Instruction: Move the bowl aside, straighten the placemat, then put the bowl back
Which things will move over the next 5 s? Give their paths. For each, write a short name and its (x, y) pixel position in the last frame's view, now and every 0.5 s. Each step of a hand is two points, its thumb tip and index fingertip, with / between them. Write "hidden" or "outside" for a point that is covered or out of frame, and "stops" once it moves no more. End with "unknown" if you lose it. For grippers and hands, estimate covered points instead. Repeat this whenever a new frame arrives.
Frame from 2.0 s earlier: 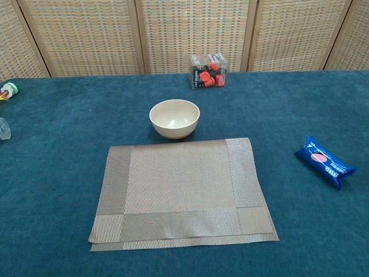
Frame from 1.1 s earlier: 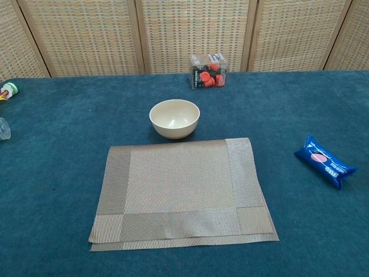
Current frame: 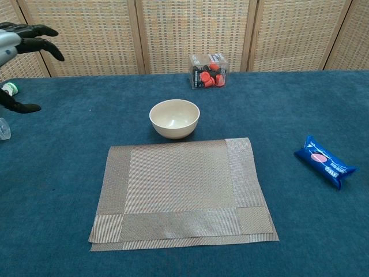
cream bowl: (175, 119) (175, 119) (175, 119) (175, 118) (176, 117) (165, 111) (120, 90) (72, 105) (48, 117) (41, 121) (38, 122)
left robot hand: (39, 108)/(63, 59) (105, 113)/(125, 81) (138, 124)/(156, 101) (150, 135)/(162, 118) (159, 135)/(162, 127) (150, 129)/(152, 124) (107, 110)/(108, 104) (59, 126)/(59, 119) (33, 138)/(37, 128) (16, 139)/(34, 108) (18, 135)/(42, 85)

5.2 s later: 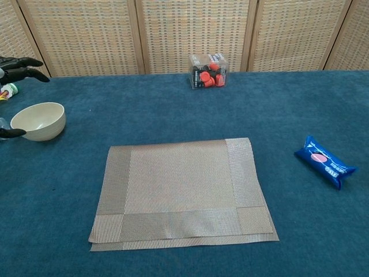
beige woven placemat: (182, 196) (182, 196) (182, 196) (182, 196) (183, 196) (185, 195) (185, 194) (185, 194) (185, 194) (184, 192) (181, 177)
left robot hand: (25, 133)/(48, 81) (58, 193)/(86, 151) (68, 234)/(89, 203) (73, 242)/(93, 215) (93, 242)/(108, 217) (101, 239)/(115, 222) (105, 233)/(118, 221) (106, 229)/(112, 224) (107, 215)/(109, 214) (111, 178)/(113, 176) (120, 86)/(121, 82)

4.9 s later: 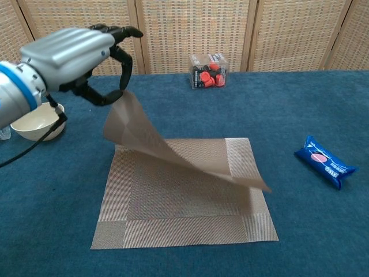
beige woven placemat: (180, 183) (183, 152) (182, 163) (182, 174) stops
left robot hand: (121, 92)/(122, 88) (117, 62)/(118, 58) (104, 74)/(119, 33) (85, 79)/(101, 23) (36, 95)/(50, 27) outside outside outside outside outside outside
right robot hand: outside outside outside outside outside outside (341, 210)/(316, 122) (291, 235)/(251, 148) (278, 243)/(242, 162) (273, 247)/(241, 169) (262, 235)/(235, 168)

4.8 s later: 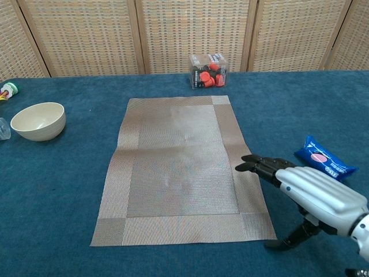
beige woven placemat: (182, 174) (179, 170) (178, 170) (177, 170) (176, 170) (176, 170) (177, 171) (181, 172) (206, 173) (247, 161) (272, 150)
right robot hand: (266, 245)/(236, 168) (256, 219)/(232, 166) (260, 212)/(237, 173) (256, 212)/(245, 193) (254, 206)/(248, 200) (253, 202)/(248, 201) (256, 204)/(251, 205) (263, 199)/(257, 200) (307, 172)/(299, 174) (342, 121)/(334, 123) (359, 87)/(351, 91)

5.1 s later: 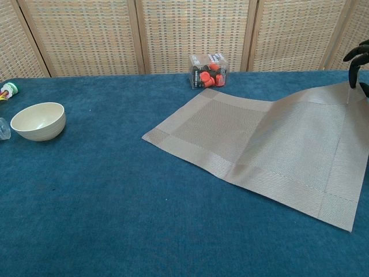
beige woven placemat: (274, 148) (268, 155) (268, 155) (268, 155) (268, 155) (268, 155) (268, 155) (269, 155) (273, 155) (274, 155) (271, 156)
left robot hand: outside outside outside (31, 121)/(56, 54) (103, 118)/(132, 66) (136, 133)/(165, 88) (146, 143)/(175, 102) (150, 144)/(178, 108) (162, 135)/(183, 115) (167, 130)/(176, 123) (164, 131)/(167, 129)
right robot hand: (361, 84)/(353, 87) (368, 89)/(357, 46) outside outside outside outside outside outside outside outside outside

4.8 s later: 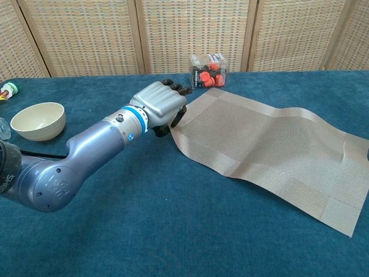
beige woven placemat: (274, 155) (266, 158) (245, 167) (234, 174) (227, 178) (219, 181) (214, 182) stops
left robot hand: (169, 129)/(172, 126) (156, 134)/(160, 133) (131, 163)/(136, 162) (117, 191)/(122, 189) (109, 201)/(114, 199) (100, 208)/(124, 192) (95, 212)/(148, 170) (38, 154)/(76, 95) (5, 135)/(15, 88) (0, 147)/(9, 111) (12, 150)/(24, 122)

